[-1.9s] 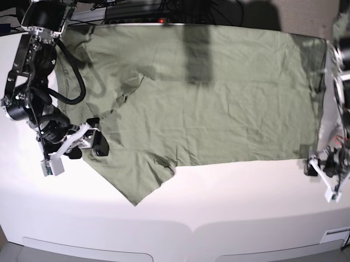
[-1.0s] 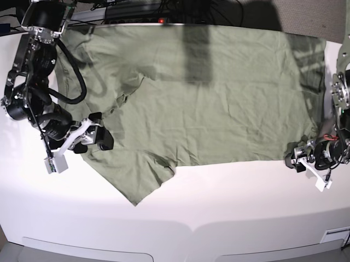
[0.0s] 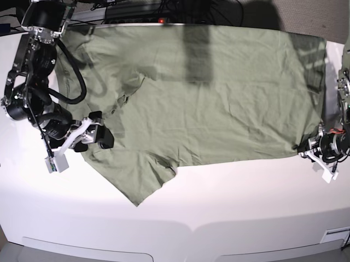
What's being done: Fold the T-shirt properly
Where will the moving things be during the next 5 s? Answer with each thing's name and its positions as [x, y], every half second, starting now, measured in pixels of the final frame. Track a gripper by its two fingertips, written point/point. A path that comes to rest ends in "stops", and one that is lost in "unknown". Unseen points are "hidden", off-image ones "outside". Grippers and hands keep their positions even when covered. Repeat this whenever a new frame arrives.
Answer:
green T-shirt: [185, 98] [186, 98] [186, 99] [186, 99] [186, 99] [185, 100] [182, 108] [177, 114] [176, 107] [178, 98] [177, 95]
robot's left gripper: [300, 148]/[297, 149] [297, 153]/[296, 153] [297, 153]/[295, 153] [297, 153]/[296, 153] [297, 153]/[296, 153] [298, 157]/[297, 158] [291, 170]/[290, 170] [290, 170]/[288, 170] [294, 147]/[292, 147] [296, 146]/[295, 146] [309, 139]/[308, 138]
robot's right gripper: [111, 147]/[88, 155] [91, 162]/[67, 168] [91, 178]/[71, 176] [99, 161]/[80, 158] [109, 159]/[93, 157] [103, 159]/[102, 159] [85, 166]/[84, 166] [91, 175]/[90, 175] [97, 148]/[96, 149] [77, 133]/[76, 134] [77, 136]/[75, 137]

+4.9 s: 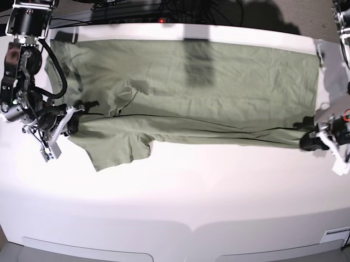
green T-shirt: [178, 96] [176, 92] [175, 89] [174, 88] [174, 86] [174, 85] [174, 85] [174, 85] [174, 85] [175, 84] [176, 81]
robot's left gripper: [303, 144]/[302, 144] [306, 121]/[305, 121] [306, 117]/[304, 117] [288, 110]/[287, 110] [289, 96]/[288, 96] [292, 99]/[291, 98] stops
robot's right gripper: [77, 134]/[75, 135] [79, 130]/[77, 131] [78, 114]/[76, 114] [79, 103]/[77, 104] [72, 100]/[64, 105] [74, 98]/[54, 109] [85, 141]/[65, 146] [98, 154]/[81, 153] [113, 142]/[100, 145] [109, 138]/[109, 138] [120, 136]/[119, 136]

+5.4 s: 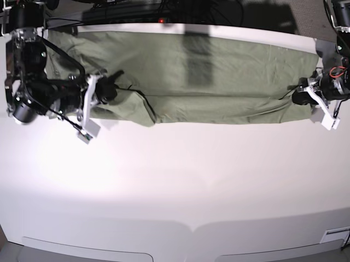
robot's left gripper: [295, 99]/[294, 99] [295, 100]/[294, 100] [295, 100]/[294, 100] [303, 112]/[301, 112] [309, 111]/[306, 110] [320, 120]/[307, 117] [324, 136]/[309, 133] [315, 120]/[300, 117] [311, 115]/[304, 114] [308, 115]/[306, 115] [308, 118]/[302, 117]
robot's right gripper: [112, 100]/[111, 101] [85, 87]/[85, 88] [80, 48]/[80, 49] [77, 48]/[76, 48] stops

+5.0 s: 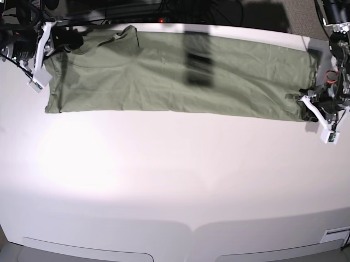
robot's left gripper: [308, 118]/[302, 117] [302, 107]/[301, 107] [308, 109]/[308, 109] [310, 113]/[309, 113] [313, 106]/[304, 104] [308, 103]/[308, 103] [315, 102]/[315, 102] [315, 94]/[315, 94] [314, 95]/[313, 95] [300, 112]/[300, 112] [315, 102]/[315, 102]
robot's right gripper: [77, 48]/[76, 48] [77, 48]/[76, 48] [77, 48]/[76, 48] [77, 48]/[76, 48] [77, 48]/[77, 48] [77, 48]/[77, 48] [76, 48]/[76, 48] [72, 47]/[70, 49] [80, 61]/[70, 71] [92, 83]/[81, 88] [93, 85]/[81, 89]

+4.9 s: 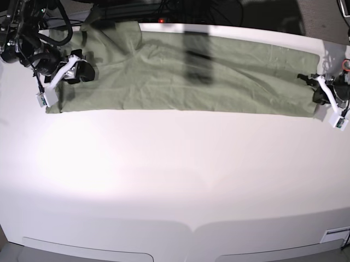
green T-shirt: [177, 71] [177, 71] [179, 72] [179, 72] [180, 71] [184, 68] [185, 77] [184, 106] [185, 113] [188, 112] [188, 111]
robot's left gripper: [315, 100]/[315, 100] [319, 99]/[308, 93] [324, 117]/[310, 112] [302, 116]/[289, 114] [310, 89]/[297, 86] [314, 89]/[301, 86] [301, 85]/[291, 83] [284, 125]/[275, 123] [288, 135]/[278, 132] [312, 125]/[302, 122] [311, 144]/[302, 143]
robot's right gripper: [93, 81]/[81, 86] [115, 79]/[105, 84] [118, 84]/[107, 89] [118, 83]/[107, 89] [118, 83]/[107, 89] [120, 87]/[109, 92] [129, 91]/[118, 94] [127, 118]/[117, 121] [122, 126]/[111, 129] stops

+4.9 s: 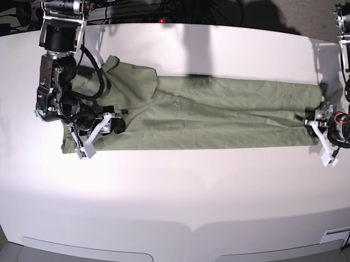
green T-shirt: [188, 111] [188, 111] [187, 106] [187, 103] [187, 100] stops
robot's left gripper: [315, 127]/[306, 126] [289, 140]/[280, 138] [308, 118]/[299, 115] [307, 98]/[299, 97] [311, 96]/[302, 91] [319, 123]/[308, 119] [321, 100]/[311, 97] [316, 101]/[316, 101] [321, 83]/[321, 82] [323, 74]/[323, 74] [346, 89]/[327, 83]

